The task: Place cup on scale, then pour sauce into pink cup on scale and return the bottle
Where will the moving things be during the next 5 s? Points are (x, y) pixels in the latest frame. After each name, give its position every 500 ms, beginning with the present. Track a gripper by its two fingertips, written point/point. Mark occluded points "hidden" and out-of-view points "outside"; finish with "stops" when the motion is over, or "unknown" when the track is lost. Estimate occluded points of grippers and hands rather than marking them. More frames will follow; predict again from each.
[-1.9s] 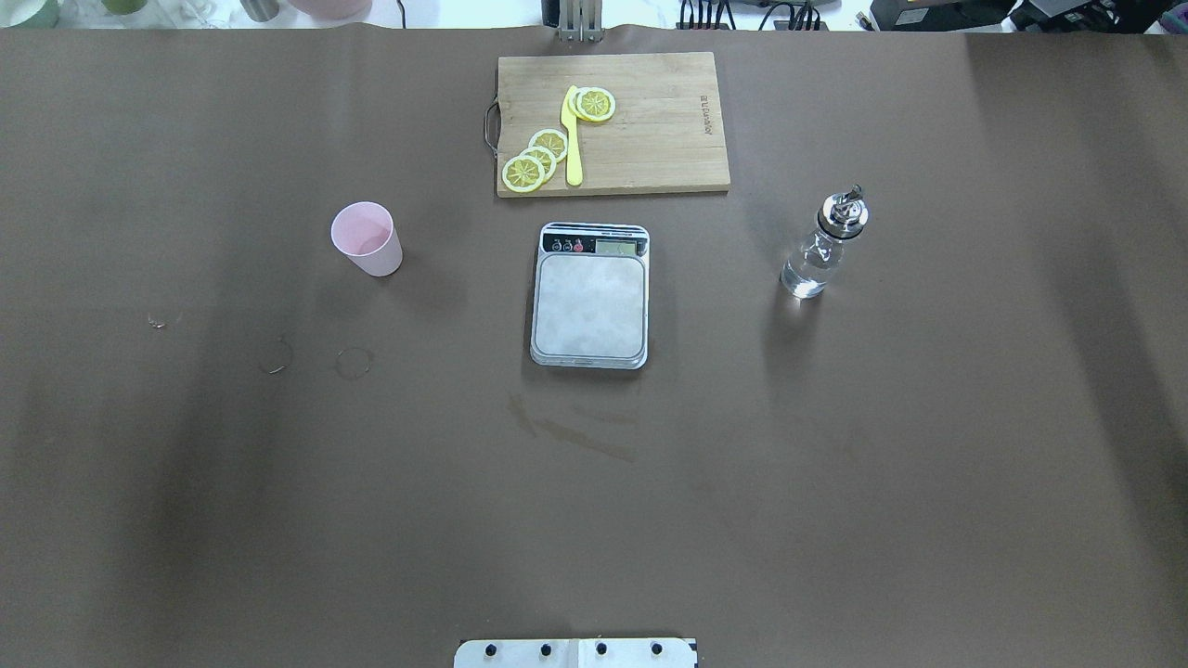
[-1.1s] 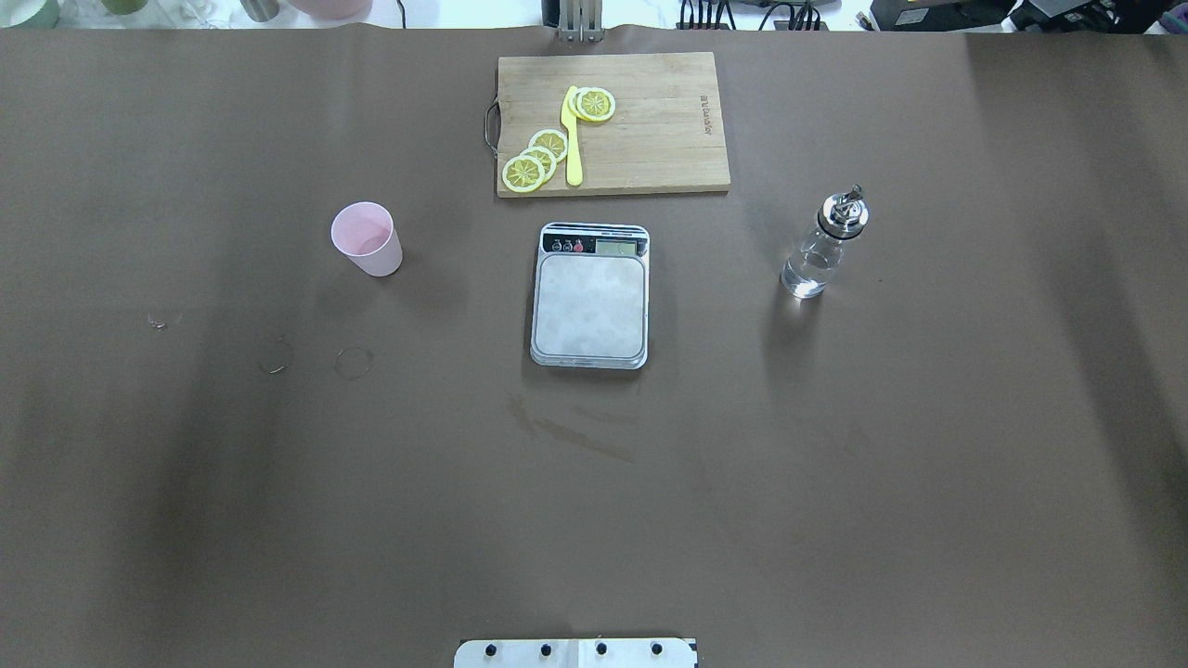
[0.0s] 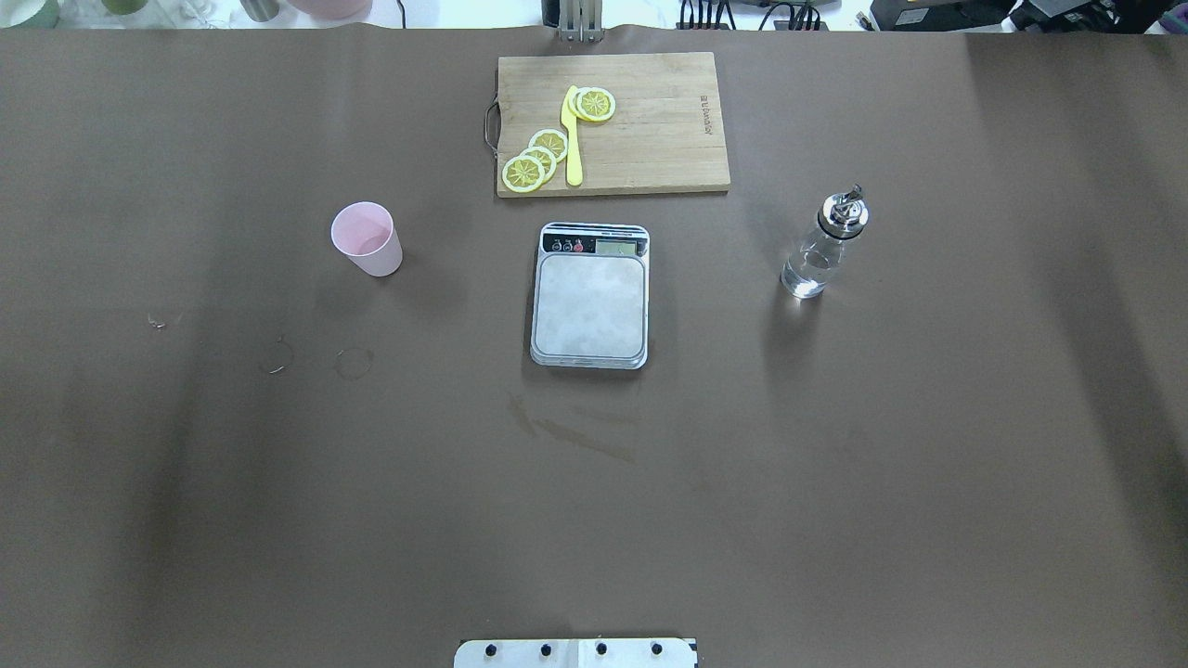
robot's left gripper: outside outside outside outside outside outside (45, 200)/(120, 193) (259, 229)/(329, 221) (296, 233)/(363, 225) (307, 234)/(360, 227) (345, 234)/(358, 232)

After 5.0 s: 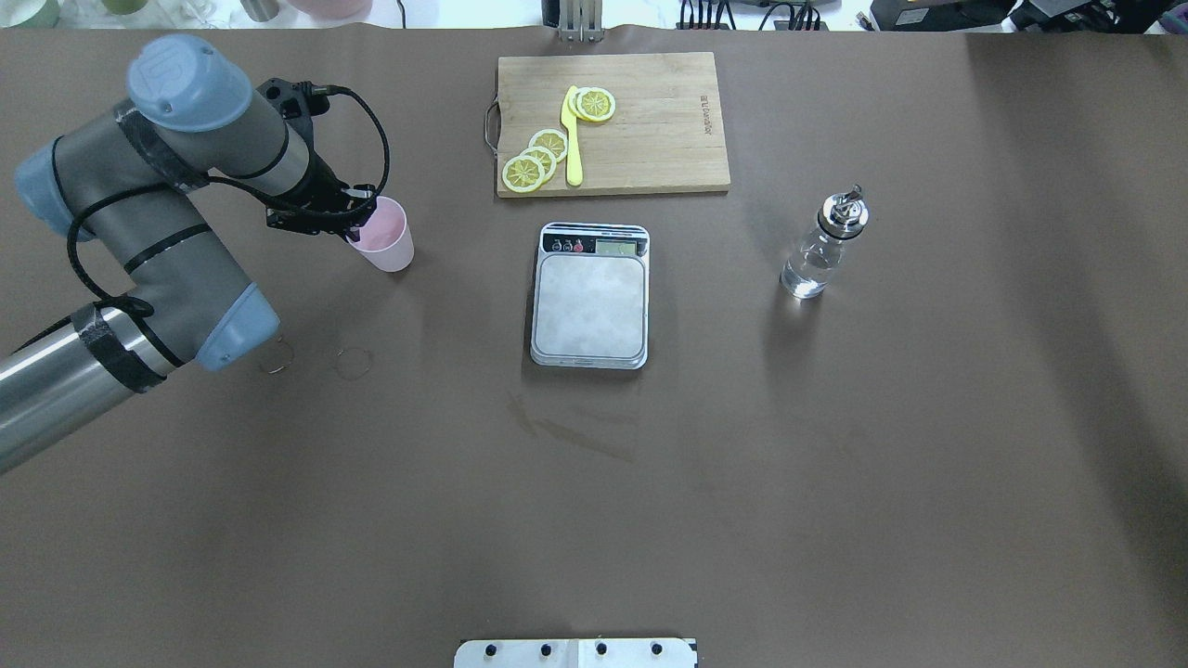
pink plastic cup: (381, 234) (407, 185) (494, 168) (567, 225) (590, 266) (591, 281) stops
robot's left gripper: (346, 234)/(357, 232) (357, 189)/(359, 188) (459, 168)/(461, 167) (545, 235)/(547, 234) (559, 275)/(561, 274) (558, 285)/(560, 284) (546, 280)/(572, 269) (435, 222)/(509, 194) (366, 192)/(445, 166) (356, 196)/(434, 171) (349, 200)/(427, 176)
robot's right gripper: outside outside (1132, 202)/outside (1035, 192)/(1104, 182) (1022, 191)/(1092, 181) (1019, 193)/(1089, 183) (1008, 197)/(1079, 185) (926, 222)/(999, 204) (855, 274)/(923, 250) (839, 298)/(904, 272) (817, 295)/(877, 266)

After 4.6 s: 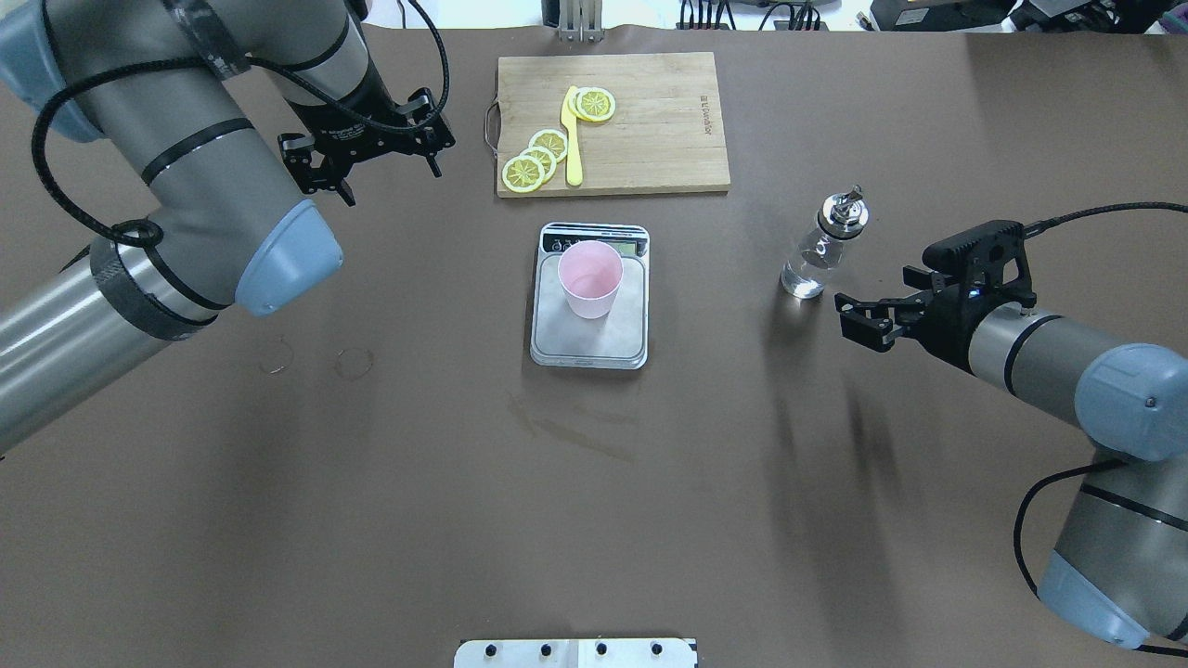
glass bottle with metal spout: (822, 247) (822, 247) (822, 247) (822, 247) (822, 247) (822, 245) (822, 244) (822, 226) (794, 180) (769, 198) (755, 213)
robot's left gripper: (355, 197)/(433, 171) (348, 200)/(426, 176) (345, 203)/(422, 180) (345, 203)/(421, 180) (345, 203)/(421, 181) (345, 204)/(420, 181) (345, 204)/(420, 181) (345, 203)/(420, 181) (328, 187)/(404, 166) (257, 160)/(336, 146) (219, 156)/(298, 146)
robot's right gripper: (836, 299)/(899, 274) (811, 292)/(870, 262) (806, 282)/(864, 251) (799, 267)/(856, 238) (795, 259)/(849, 232) (787, 253)/(840, 227) (786, 248)/(836, 224) (790, 223)/(833, 202) (762, 185)/(808, 156) (741, 203)/(781, 165) (735, 231)/(758, 188)

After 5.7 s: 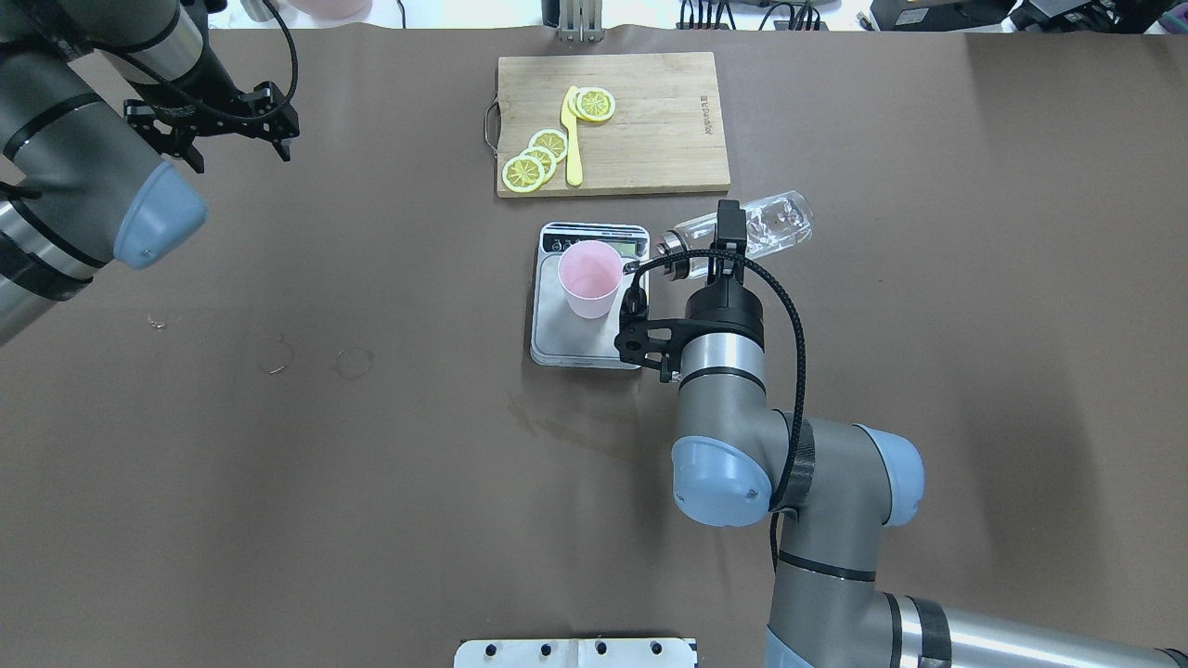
glass bottle with metal spout: (737, 232) (729, 214) (724, 203) (720, 207) (715, 205) (712, 202) (711, 207) (725, 216) (776, 217) (824, 219) (844, 223)
robot's right gripper: (719, 246)/(725, 203) (711, 219)/(716, 176) (710, 214)/(713, 171) (710, 220)/(709, 179) (705, 218)/(696, 179) (700, 213)/(695, 174) (698, 222)/(715, 183) (693, 218)/(732, 183) (757, 205)/(806, 176) (793, 214)/(841, 195) (814, 219)/(860, 204)

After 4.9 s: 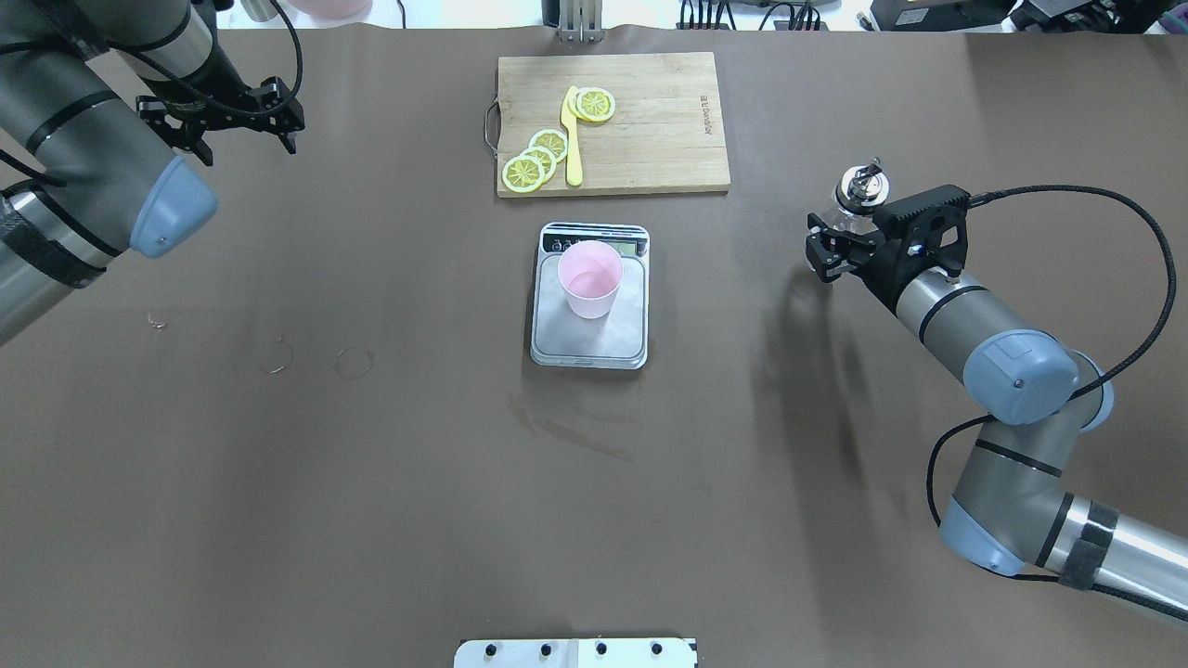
glass bottle with metal spout: (841, 223) (851, 225) (859, 230) stops
robot's left gripper: (213, 158)/(289, 148) (213, 158)/(289, 149) (212, 159)/(288, 149) (212, 159)/(288, 149) (212, 159)/(288, 150) (213, 161)/(289, 151) (213, 162)/(289, 153) (214, 160)/(290, 151) (189, 141)/(268, 134) outside/(33, 72) outside
robot's right gripper: (810, 218)/(856, 202) (820, 222)/(865, 207) (828, 228)/(871, 215) (823, 227)/(877, 212) (833, 234)/(894, 217) (867, 255)/(929, 237) (893, 282)/(955, 264) (994, 269)/(1057, 253) (1149, 232)/outside outside outside

